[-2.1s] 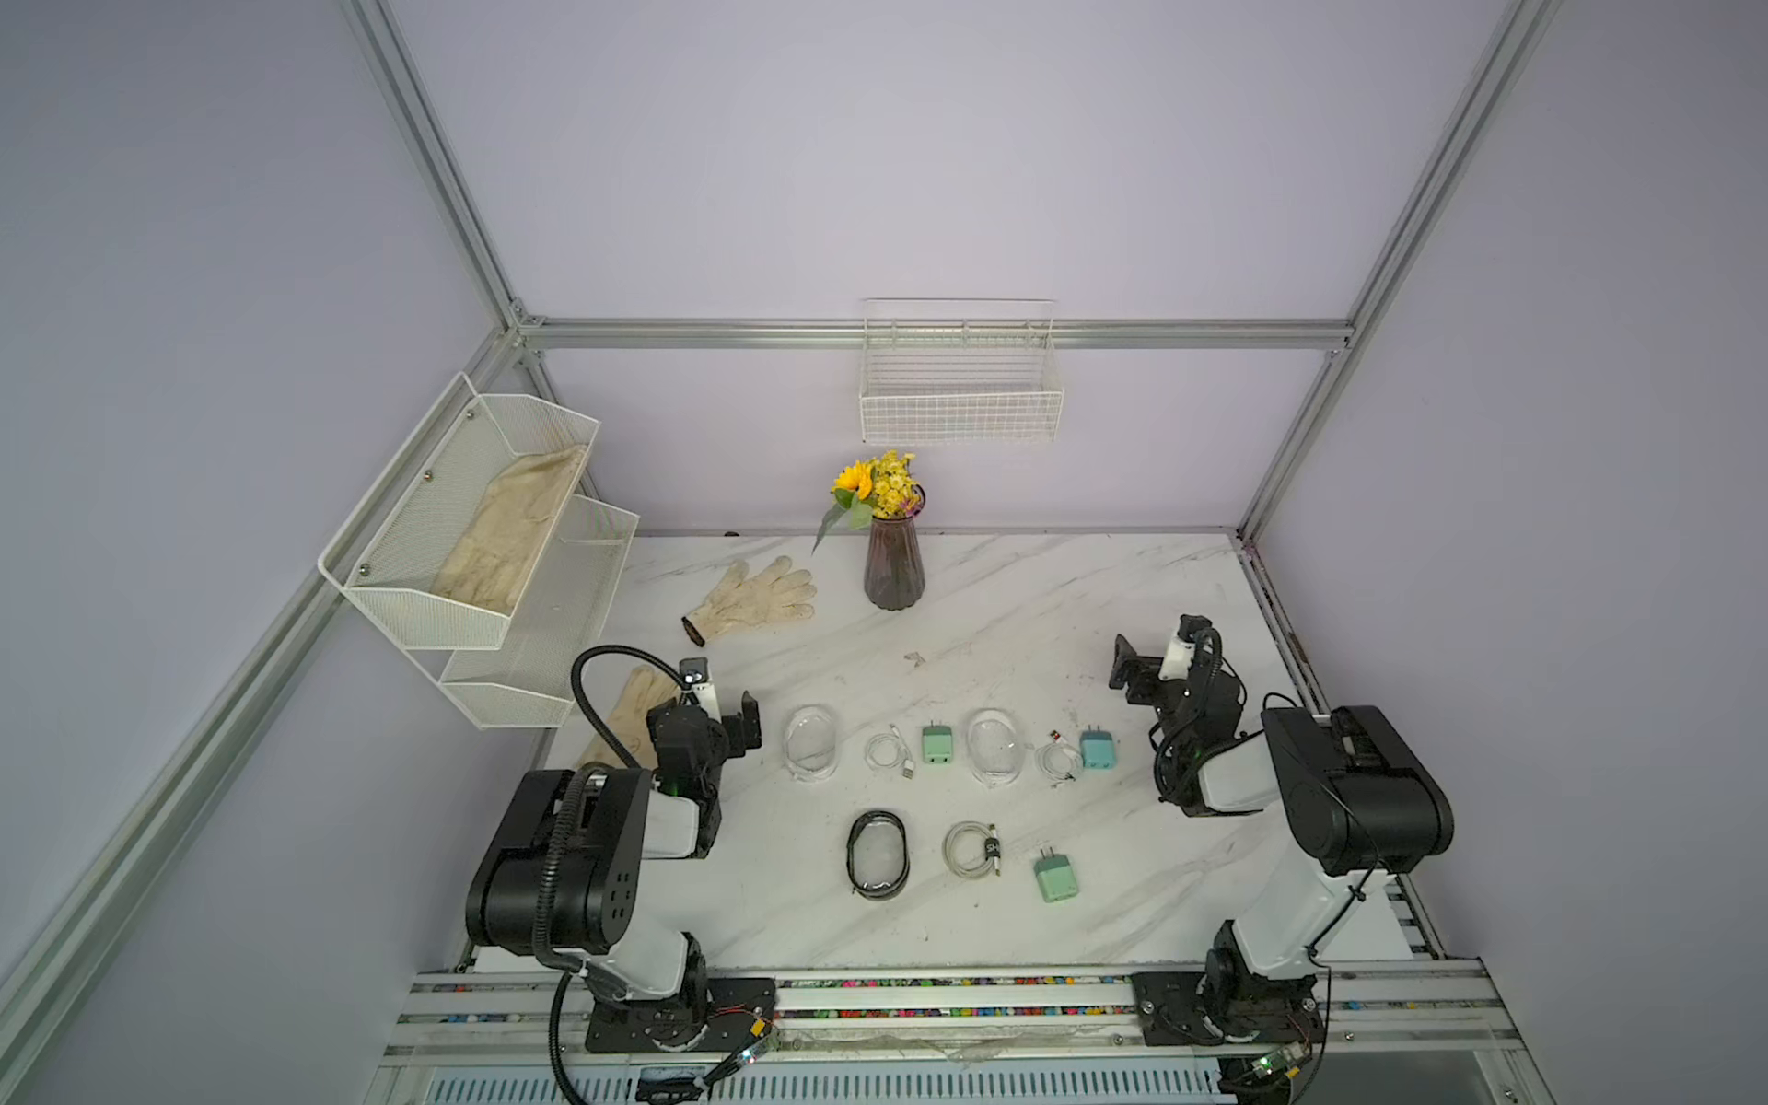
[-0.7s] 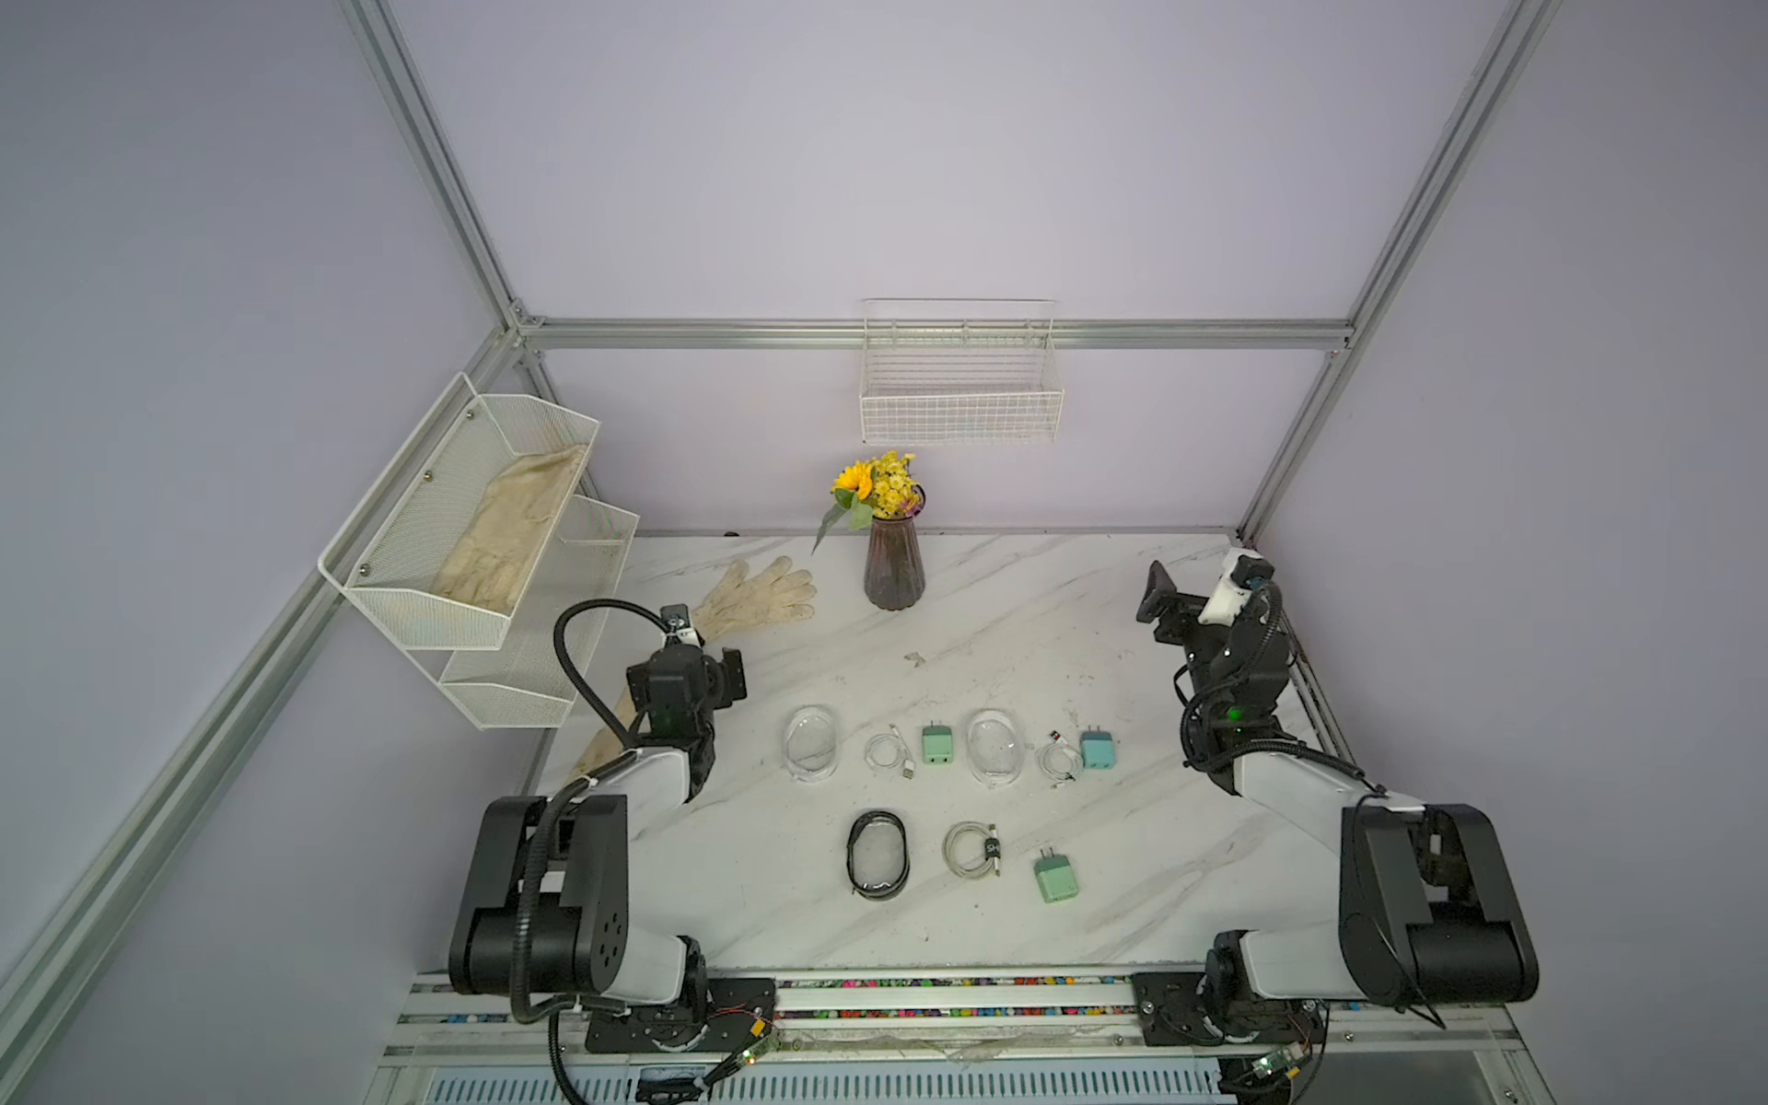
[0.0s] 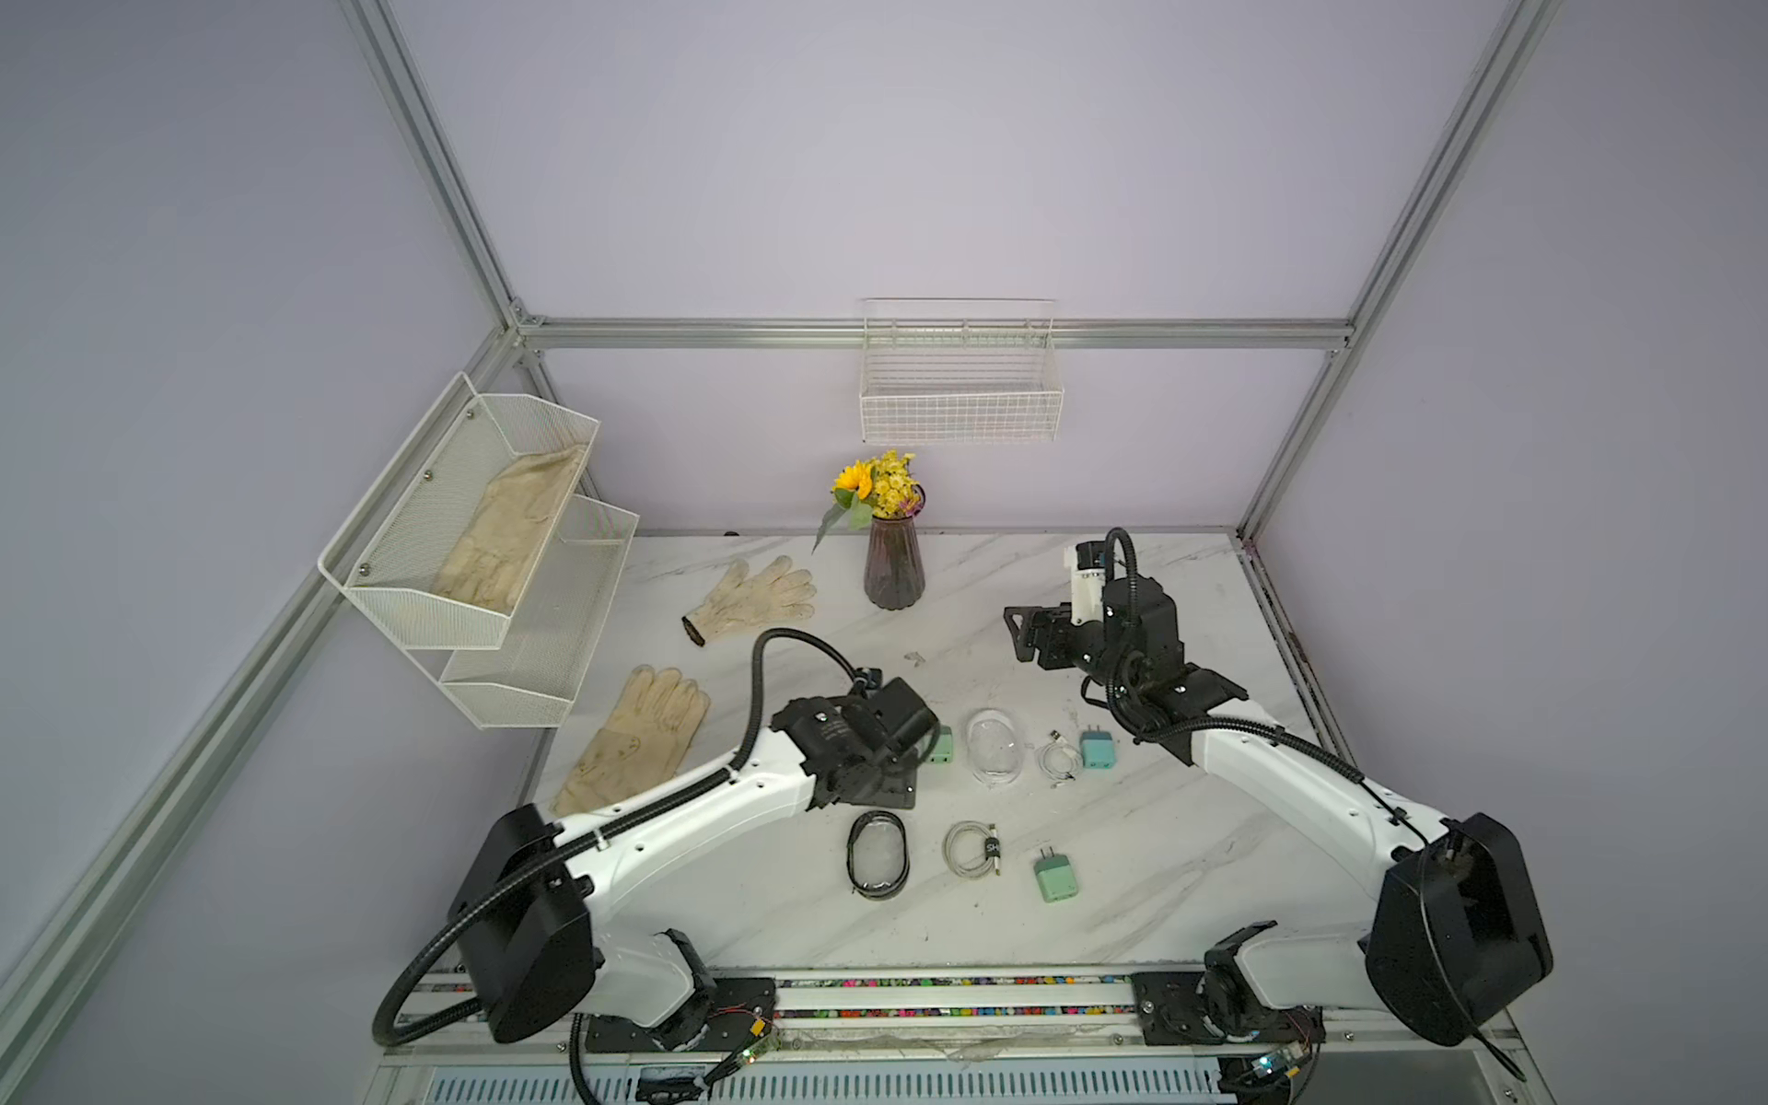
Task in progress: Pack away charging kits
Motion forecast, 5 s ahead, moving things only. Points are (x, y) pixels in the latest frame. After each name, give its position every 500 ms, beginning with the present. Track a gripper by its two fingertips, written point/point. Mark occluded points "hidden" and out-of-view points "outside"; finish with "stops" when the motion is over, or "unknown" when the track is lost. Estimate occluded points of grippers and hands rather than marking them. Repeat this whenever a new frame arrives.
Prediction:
coiled white cable with black tie: (970, 848) (970, 848) (970, 848) (970, 848) (970, 848) (970, 848) (970, 848) (966, 848) (966, 833) (956, 815) (939, 818)
robot's left gripper: (840, 778)/(901, 783) (866, 829)/(919, 837) (867, 840)/(907, 846) (868, 848)/(902, 855) (888, 853)/(889, 853) (906, 851)/(907, 851) (918, 843)/(920, 843) (924, 842)/(926, 842) (925, 844)/(926, 844) (927, 834)/(929, 833) (924, 824)/(926, 824)
robot's right gripper: (1008, 612)/(1061, 609) (1000, 632)/(1051, 630) (997, 642)/(1046, 639) (997, 646)/(1044, 642) (995, 646)/(1039, 642) (965, 731)/(987, 728) (972, 837)/(995, 837) (977, 848)/(999, 849) (994, 839)/(1004, 839) (961, 807)/(970, 807) (947, 825)/(955, 825)

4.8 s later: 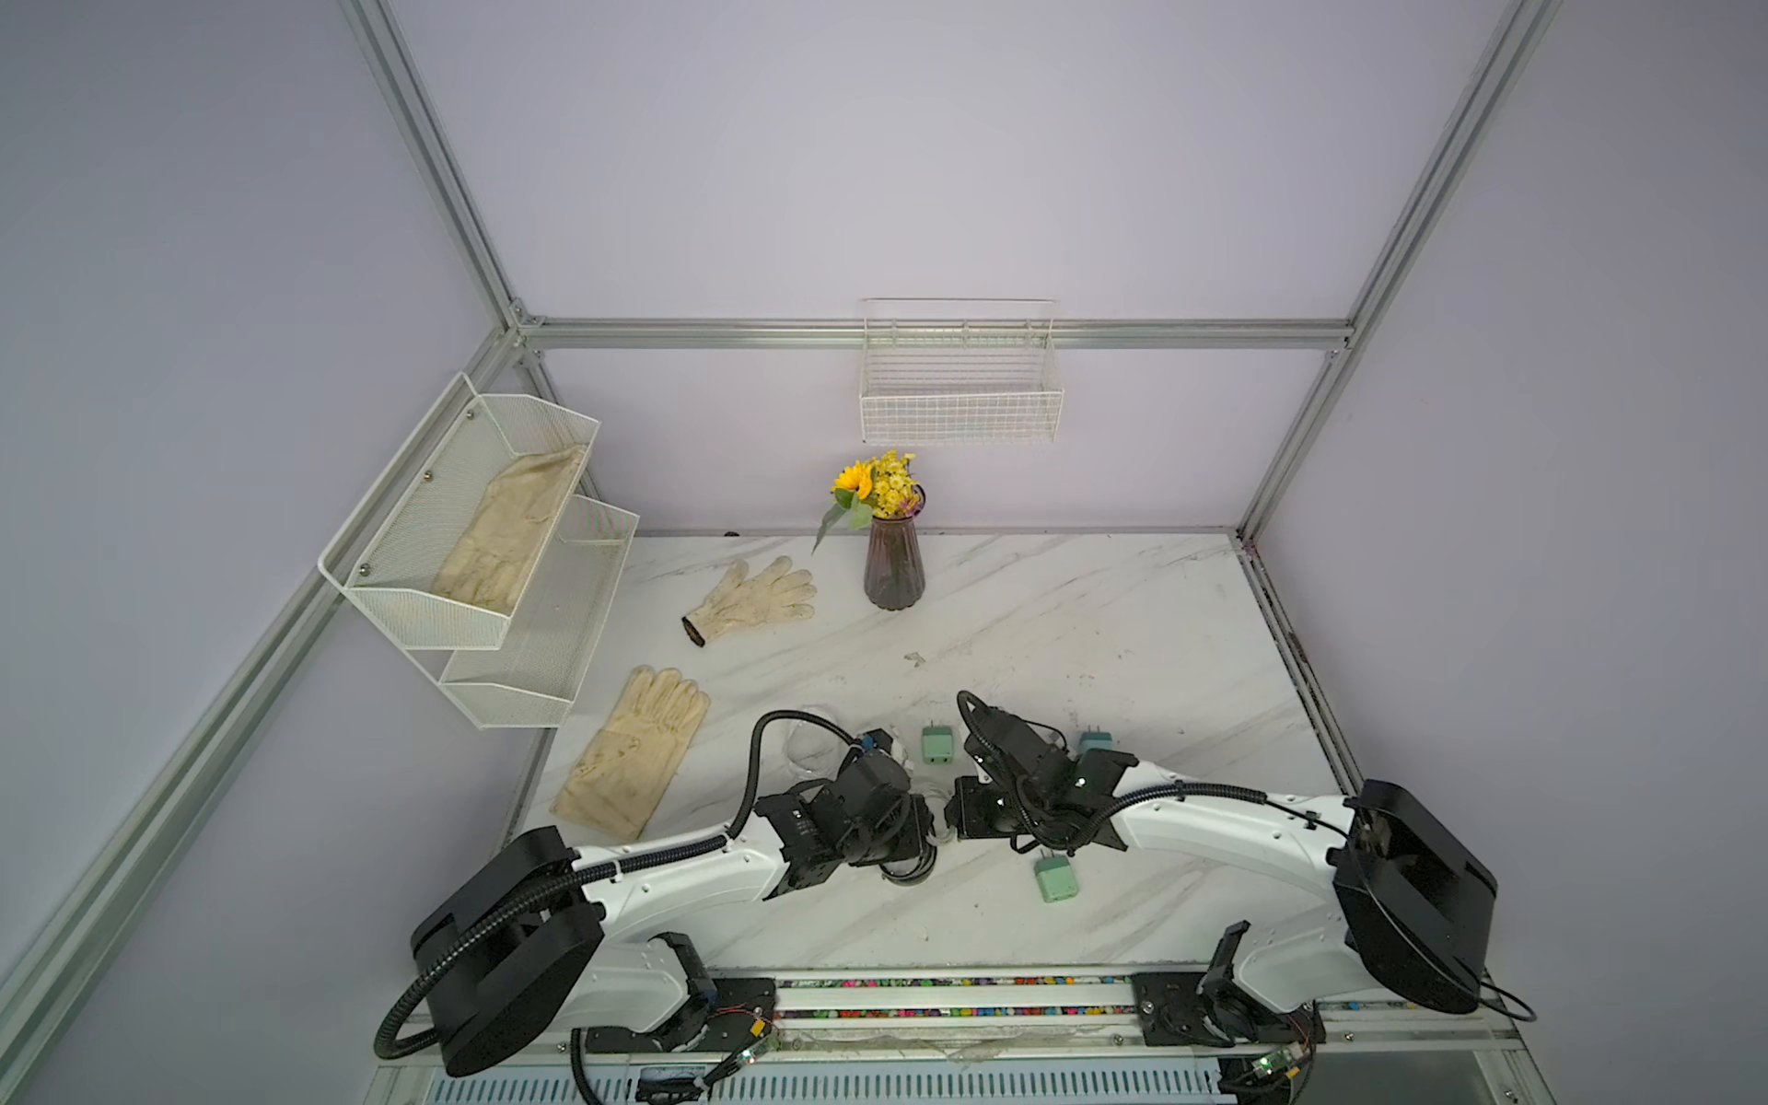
coiled white cable with black tie: (939, 812) (939, 826) (928, 826) (918, 826) (907, 826) (899, 828) (898, 829) (900, 829) (896, 831) hidden hidden
robot's left gripper: (926, 827)/(927, 827) (917, 826)/(918, 826) (911, 826)/(913, 826) (911, 821)/(912, 821) (909, 818)/(910, 818) (901, 820)/(903, 819) (904, 819)/(906, 819) (904, 820)/(905, 819) (903, 820)/(904, 820) (895, 814)/(897, 813) (889, 816)/(890, 815)
robot's right gripper: (946, 816)/(954, 815) (955, 829)/(963, 829) (958, 826)/(966, 826) (941, 829)/(949, 827) (921, 826)/(929, 824) (920, 828)/(928, 826) (917, 822)/(926, 820) (929, 820)/(937, 817) (925, 823)/(933, 821) (899, 835)/(907, 832) (896, 827)/(904, 825)

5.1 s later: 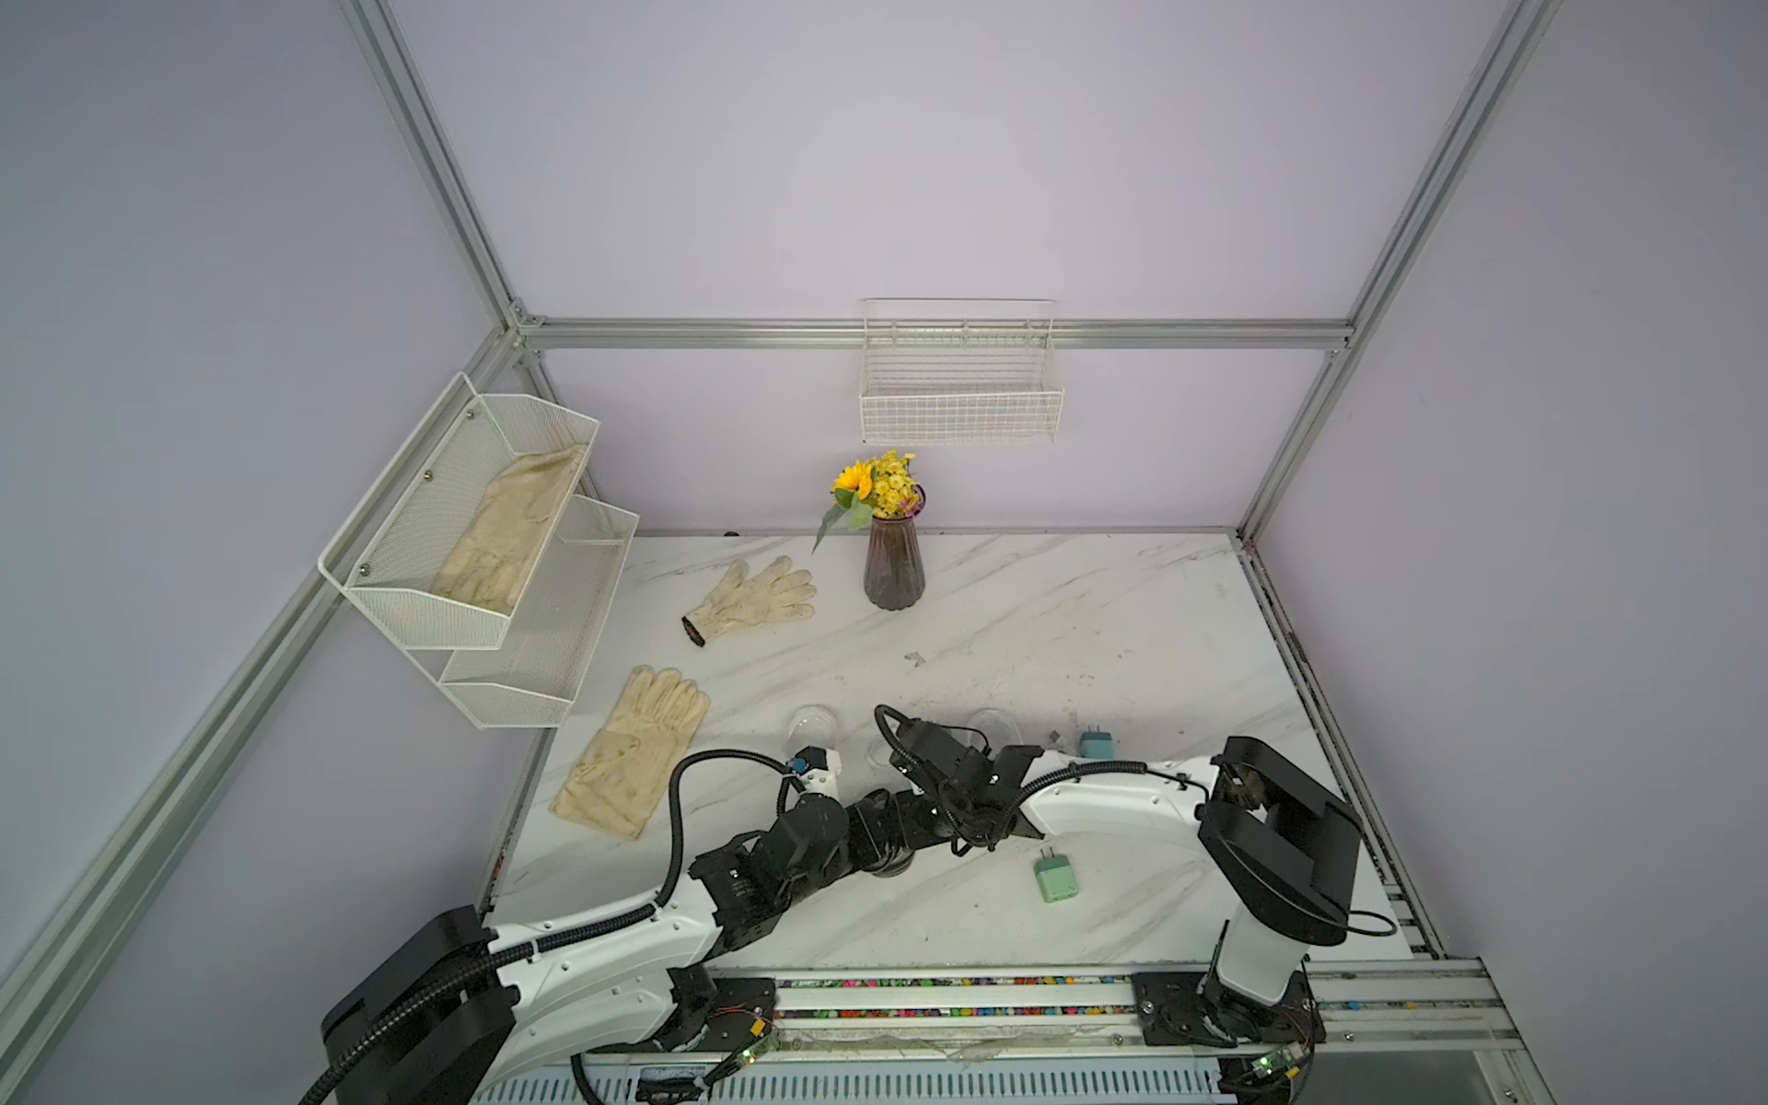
green charger plug: (1055, 876) (1055, 876) (1055, 876) (1055, 876) (1055, 876) (1049, 871) (1033, 859) (928, 804) (914, 809) stops
robot's right gripper: (897, 827)/(905, 825) (898, 826)/(913, 823) (916, 804)/(945, 801) (1001, 847)/(1059, 850) (1023, 865)/(1079, 868) (1032, 868)/(1068, 870) (1011, 846)/(1042, 847) (914, 801)/(942, 800) (900, 807)/(927, 806) (894, 804)/(926, 802) (910, 781)/(927, 781)

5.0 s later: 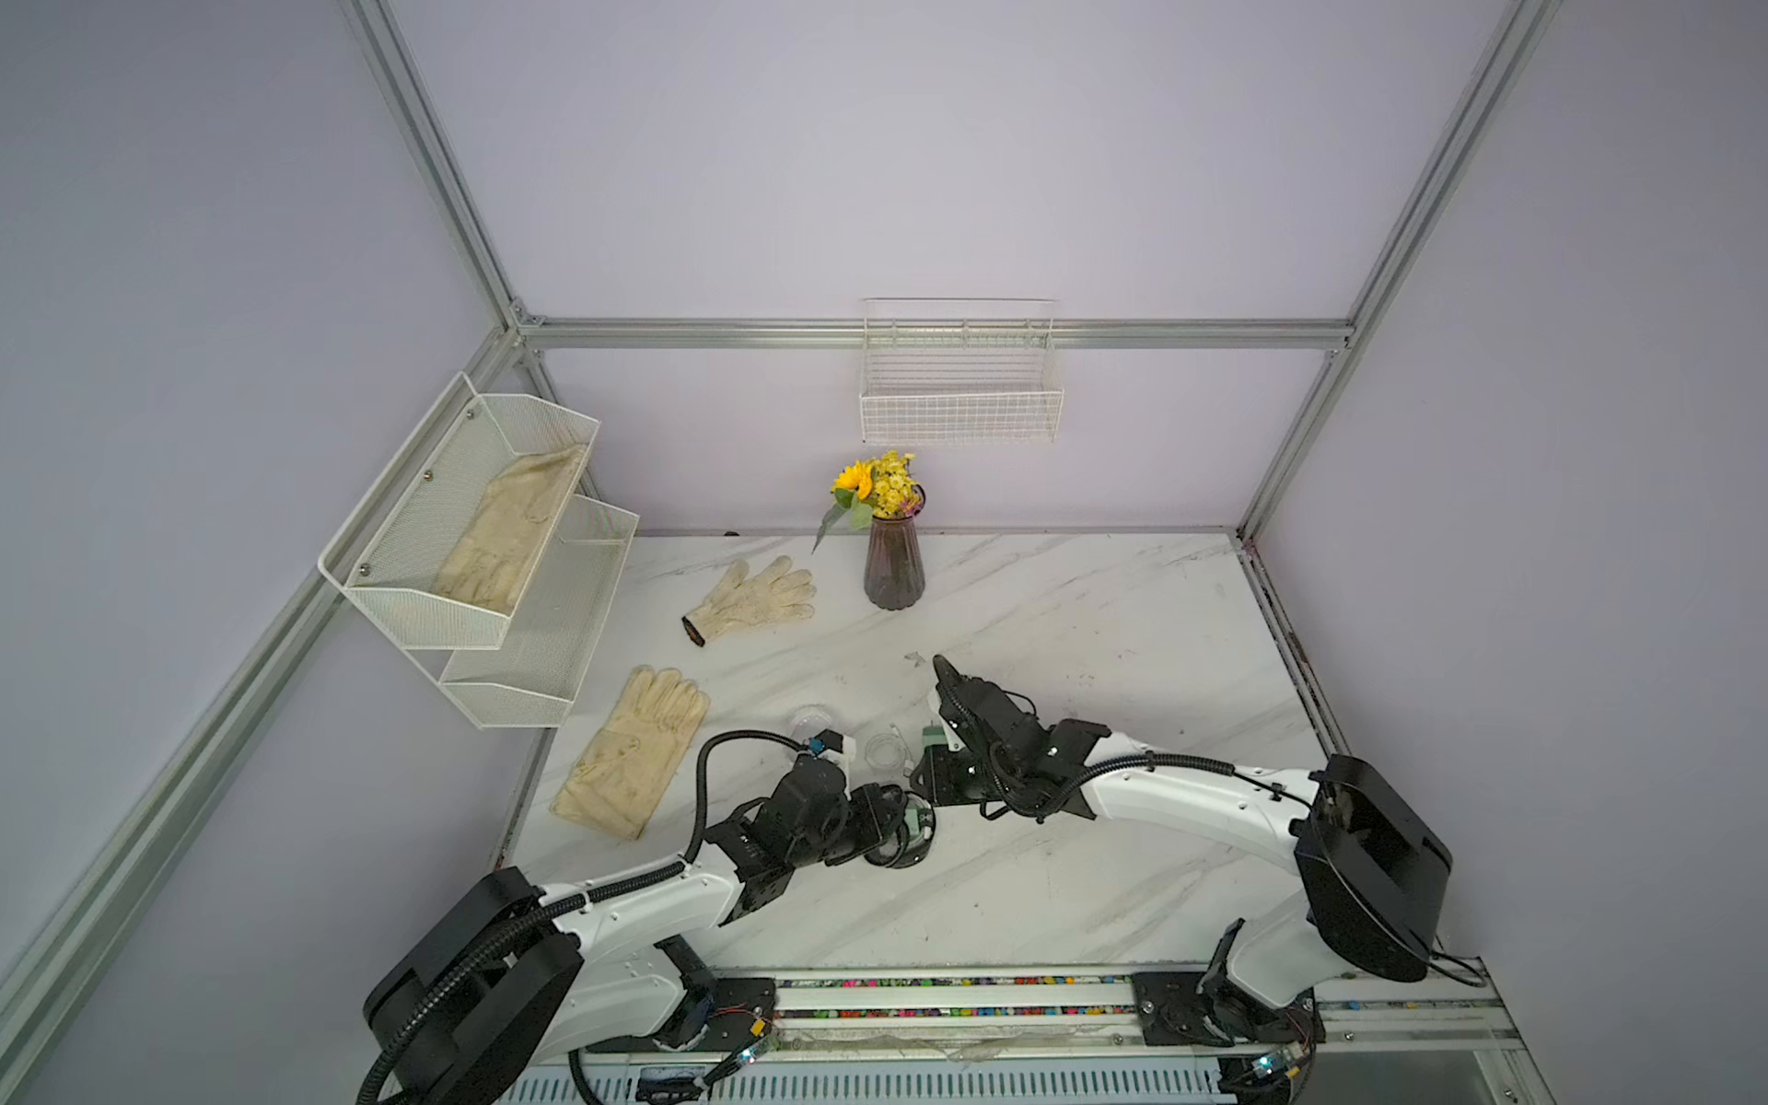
robot's left gripper: (901, 812)/(902, 812) (903, 812)/(904, 811) (909, 810)/(910, 809) (921, 809)/(927, 806) (884, 807)/(926, 796) (864, 799)/(905, 787) (863, 811)/(904, 799) (866, 826)/(906, 813) (881, 824)/(919, 811) (896, 821)/(930, 807) (915, 820)/(943, 807)
robot's right gripper: (912, 781)/(926, 781) (929, 805)/(931, 805) (922, 807)/(923, 807) (934, 789)/(944, 789) (927, 798)/(947, 797) (914, 817)/(931, 817) (918, 815)/(920, 815) (930, 818)/(932, 818) (941, 819)/(943, 819) stops

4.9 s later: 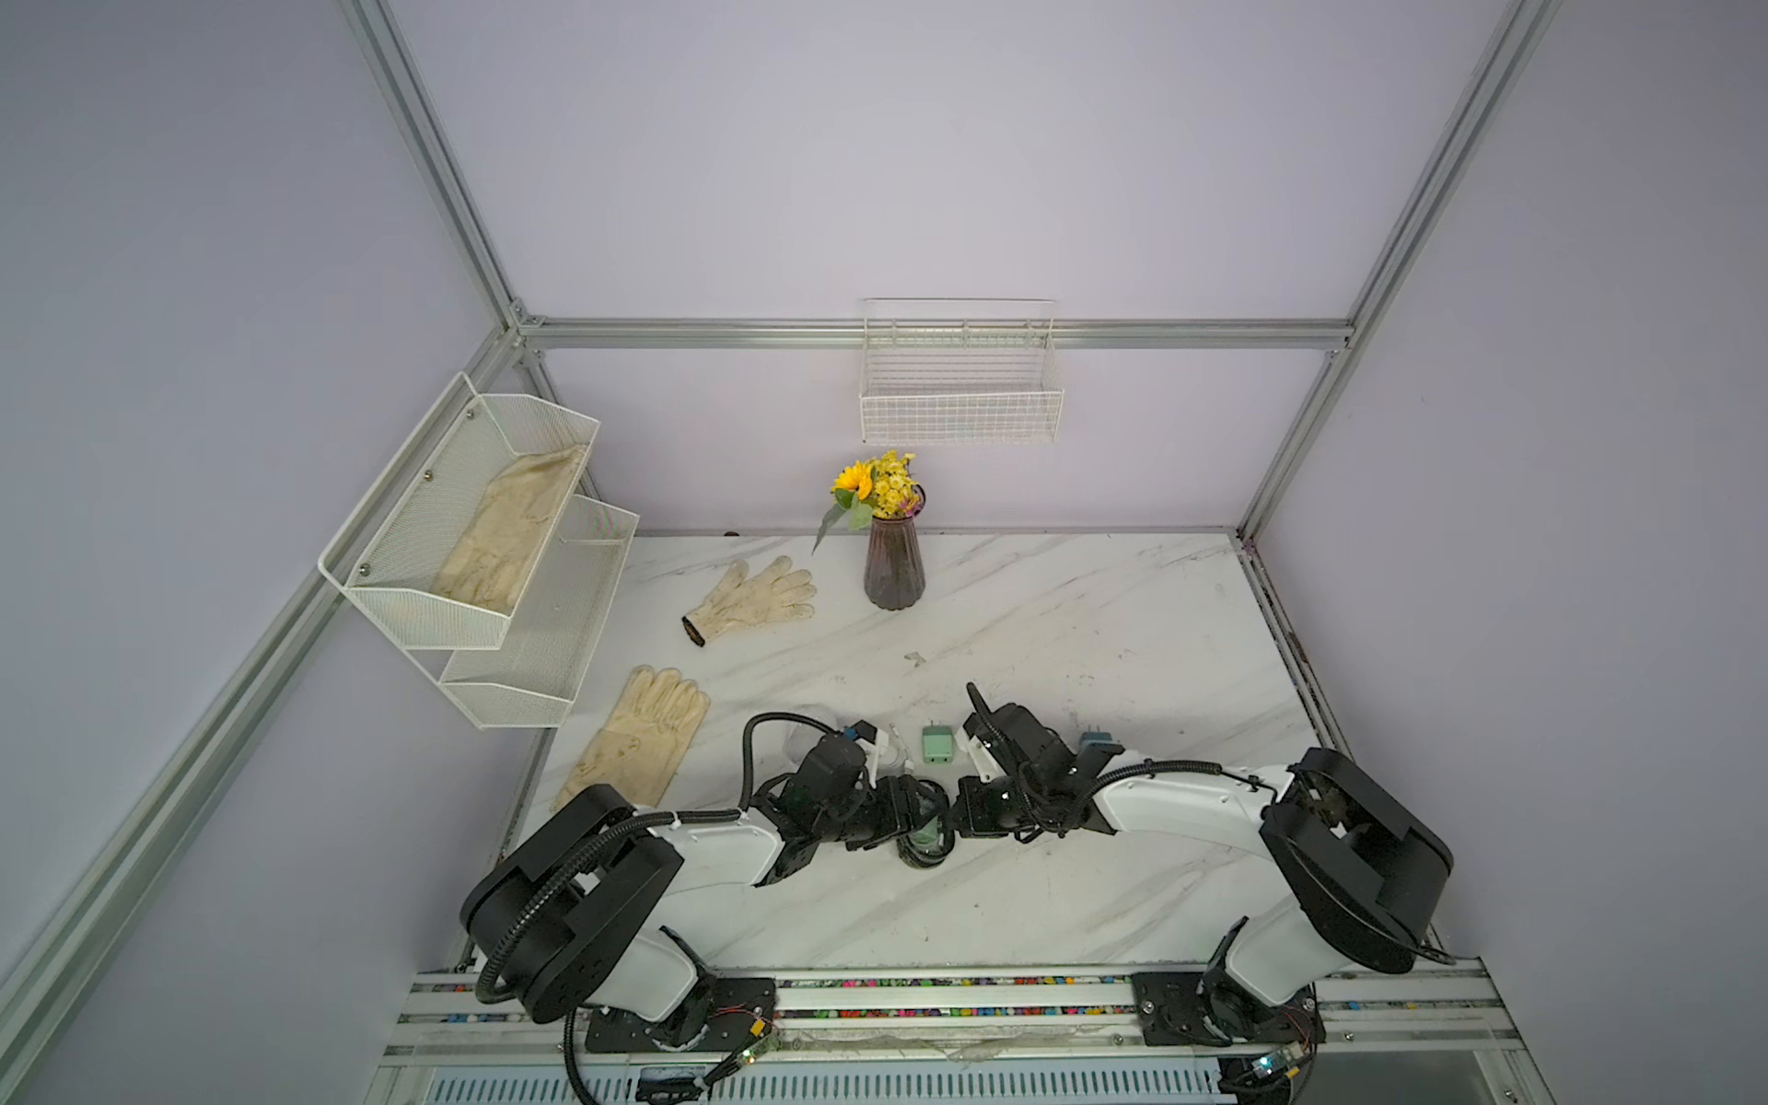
clear pouch with black zipper rim: (925, 823) (927, 823) (921, 819) (923, 749) (921, 750) (921, 748) (921, 743) stops
robot's left gripper: (912, 820)/(942, 807) (922, 823)/(940, 814) (915, 819)/(931, 809) (912, 741)/(926, 725) (901, 749)/(913, 731) (901, 747)/(914, 730) (904, 739)/(917, 721) stops
robot's right gripper: (950, 821)/(952, 821) (953, 820)/(955, 820) (947, 786)/(956, 785) (913, 768)/(925, 765) (911, 764)/(930, 761) (918, 774)/(936, 771) (909, 775)/(924, 772) (910, 765)/(921, 764) (922, 760)/(924, 760) (927, 766)/(929, 765) (922, 774)/(924, 774)

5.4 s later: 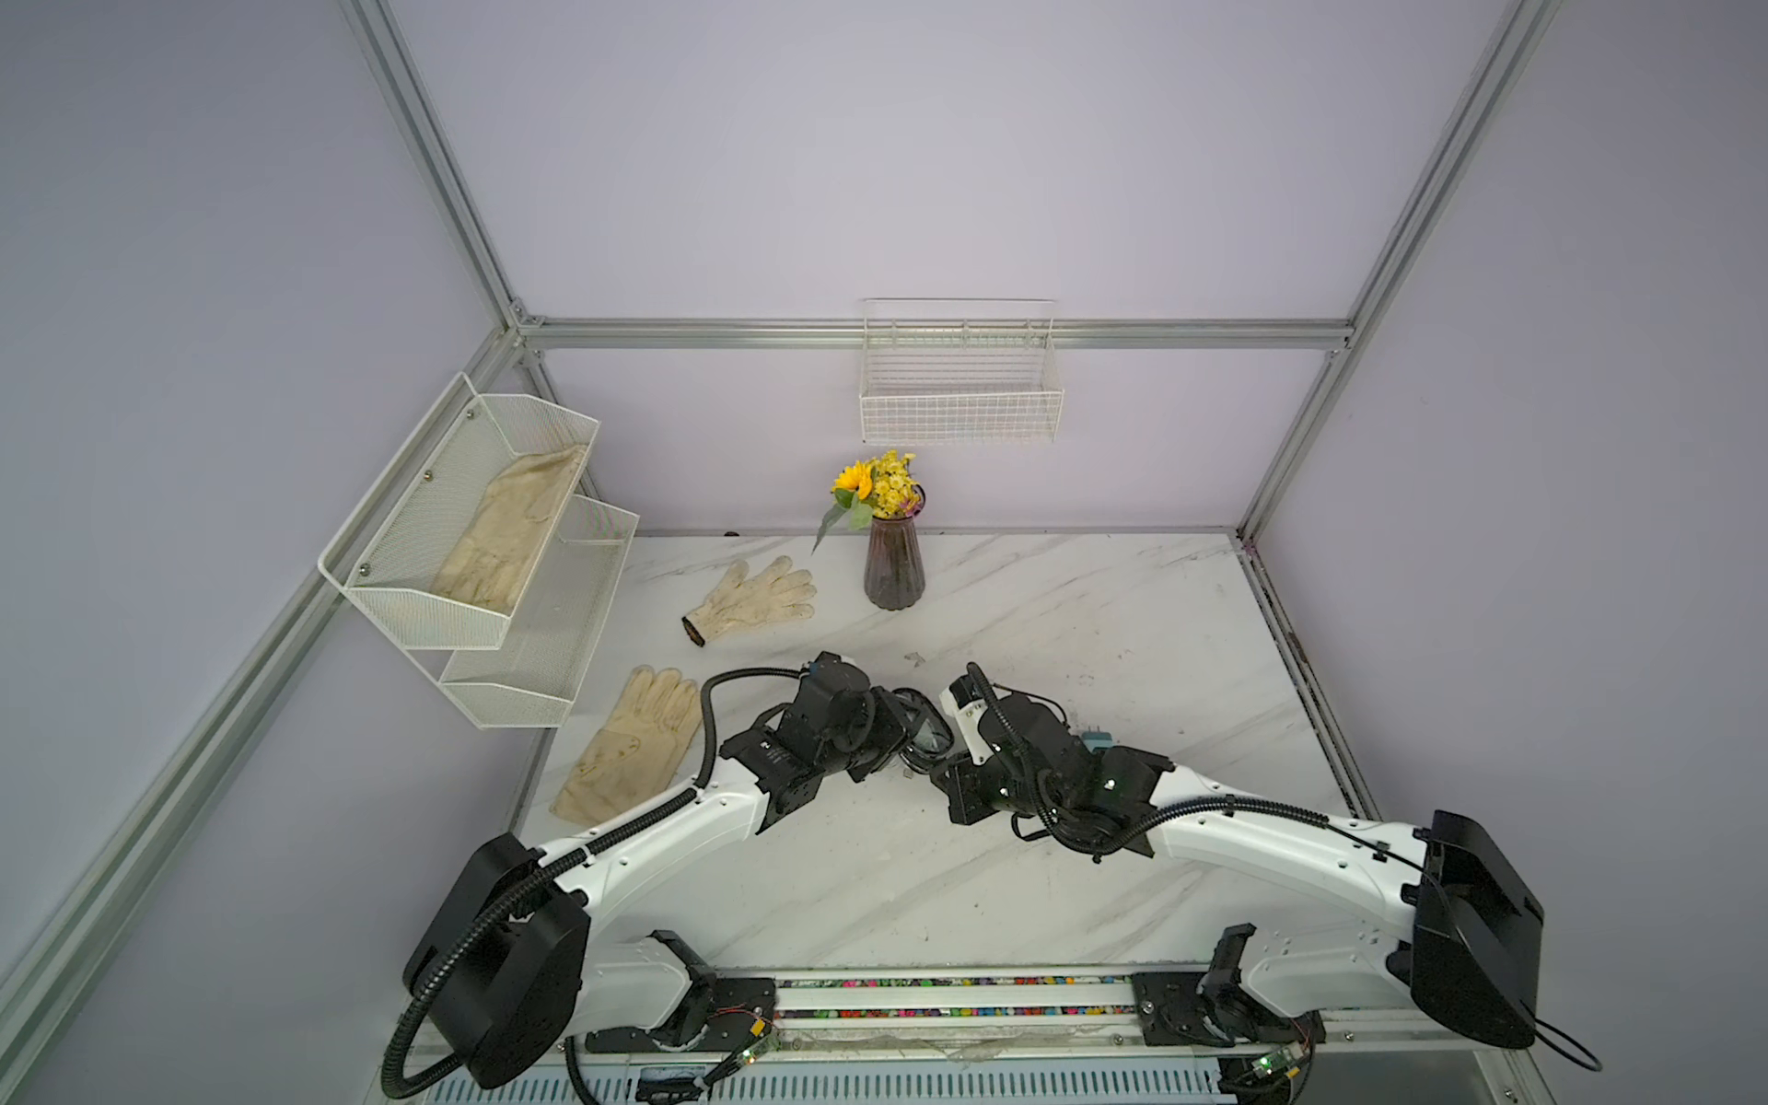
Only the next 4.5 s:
clear pouch with black zipper rim: (923, 729) (917, 720) (913, 710) (906, 707) (912, 711) (911, 719) (921, 745) (933, 764) stops
coiled white cable with black tie: (923, 729) (917, 719) (913, 708) (906, 705) (912, 708) (911, 716) (921, 741) (933, 759) stops
robot's left gripper: (907, 725)/(922, 710) (912, 713)/(924, 701) (910, 703)/(919, 693) (905, 709)/(914, 704) (908, 710)/(916, 707) (911, 722)/(917, 720) (919, 748)/(925, 748) (932, 765)/(936, 768) stops
robot's right gripper: (933, 779)/(934, 778) (947, 762)/(949, 761) (948, 749)/(949, 748) (945, 739)/(946, 738) (949, 748)/(950, 746) (960, 739)/(963, 736) (953, 704)/(983, 670) (941, 760)/(953, 733) (953, 743)/(966, 722) (953, 757)/(954, 747)

